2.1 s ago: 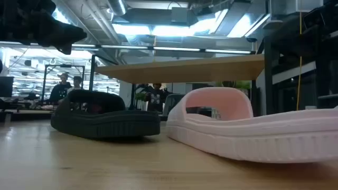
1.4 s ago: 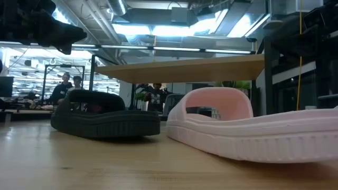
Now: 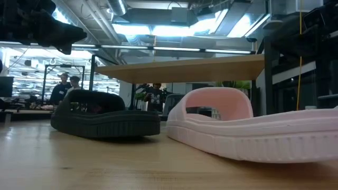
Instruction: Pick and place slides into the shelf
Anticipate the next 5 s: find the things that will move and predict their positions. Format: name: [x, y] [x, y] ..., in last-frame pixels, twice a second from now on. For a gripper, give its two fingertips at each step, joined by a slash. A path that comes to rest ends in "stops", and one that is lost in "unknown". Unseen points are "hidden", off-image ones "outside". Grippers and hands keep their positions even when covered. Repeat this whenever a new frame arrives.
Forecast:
robot's left gripper: [85, 35]/[82, 32] [85, 35]/[82, 32] [85, 35]/[82, 32] [85, 35]/[82, 32] [85, 35]/[82, 32] [85, 35]/[82, 32] [86, 35]/[82, 32] [85, 35]/[82, 32] [86, 29]/[82, 26] [86, 26]/[83, 23] [84, 19]/[84, 19]
robot's right gripper: [272, 34]/[270, 36] [272, 34]/[270, 36] [272, 34]/[270, 36] [272, 34]/[270, 36] [272, 34]/[270, 36] [272, 34]/[270, 36] [272, 32]/[270, 33] [272, 35]/[270, 36] [273, 34]/[270, 35] [273, 33]/[270, 34] [277, 23]/[276, 24]

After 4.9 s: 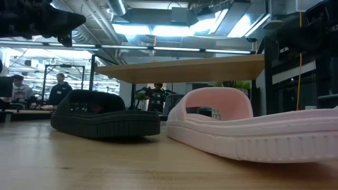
robot's left gripper: [84, 19]/[84, 19] [83, 12]/[83, 12] [94, 12]/[94, 12] [104, 10]/[104, 10] outside outside outside [92, 2]/[92, 2] outside outside outside
robot's right gripper: [276, 24]/[276, 24] outside outside outside outside outside outside outside outside outside outside

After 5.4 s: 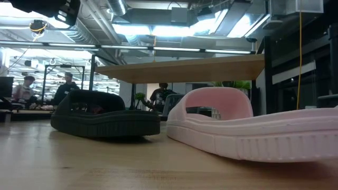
pink slide sandal: hidden hidden hidden hidden [336, 107] [336, 107] [334, 106] [329, 99] [307, 65] [285, 32] [243, 18]
robot's left gripper: [62, 2]/[62, 2] [60, 10]/[60, 10] [59, 12]/[59, 12] [59, 13]/[59, 13] [59, 14]/[59, 14] [59, 14]/[59, 14] [59, 14]/[59, 14] [59, 14]/[59, 14] [59, 14]/[59, 14] [59, 14]/[59, 14] [64, 16]/[64, 16]

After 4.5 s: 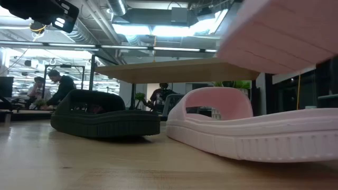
pink slide sandal: [285, 32] [243, 18] [181, 4] [182, 11] [183, 10] [188, 9] [209, 12] [224, 20] [227, 28] [237, 36] [239, 40]
robot's left gripper: [59, 14]/[59, 14] [64, 16]/[64, 16] [74, 20]/[74, 20] [77, 24]/[77, 24] stops
robot's right gripper: outside outside outside outside outside outside outside [222, 9]/[223, 9] [225, 19]/[225, 19] [233, 31]/[233, 31] [233, 32]/[234, 32]

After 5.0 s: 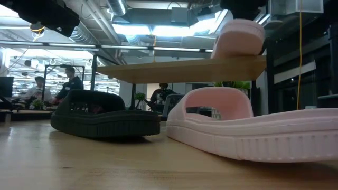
pink slide sandal: [239, 40] [234, 35] [237, 37] [239, 38] [238, 42] [237, 43] [237, 43] [237, 43] [238, 43] [242, 43] [247, 43]
wooden shelf with black frame: [185, 73] [185, 73] [185, 73] [185, 73] [185, 73] [185, 73] [185, 73] [185, 73] [185, 73] [189, 73] [193, 73]
robot's right gripper: [233, 32]/[234, 32] [231, 28]/[231, 28] [231, 31]/[231, 31] [233, 33]/[233, 32] [232, 33]/[234, 32] [233, 32]/[237, 31] [205, 7]/[208, 9] [196, 25]/[196, 25] [199, 42]/[199, 42] [212, 50]/[212, 50] [214, 49]/[214, 49]

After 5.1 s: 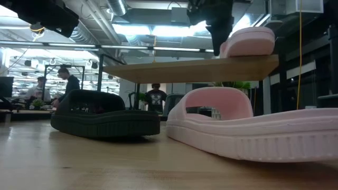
pink slide sandal: [248, 43] [248, 43] [248, 43] [248, 43] [248, 43] [248, 43] [248, 43] [242, 45] stops
robot's left gripper: [75, 24]/[75, 24] [75, 24]/[75, 24] [75, 24]/[75, 24] [78, 15]/[78, 15] [79, 12]/[79, 12] [67, 5]/[67, 5] outside outside outside [73, 2]/[73, 2] [72, 4]/[72, 4]
robot's right gripper: [216, 49]/[216, 49] [211, 47]/[211, 47] [216, 4]/[216, 4] outside outside outside [241, 36]/[240, 37] [235, 25]/[229, 32] outside [227, 47]/[225, 46] [227, 54]/[218, 50]

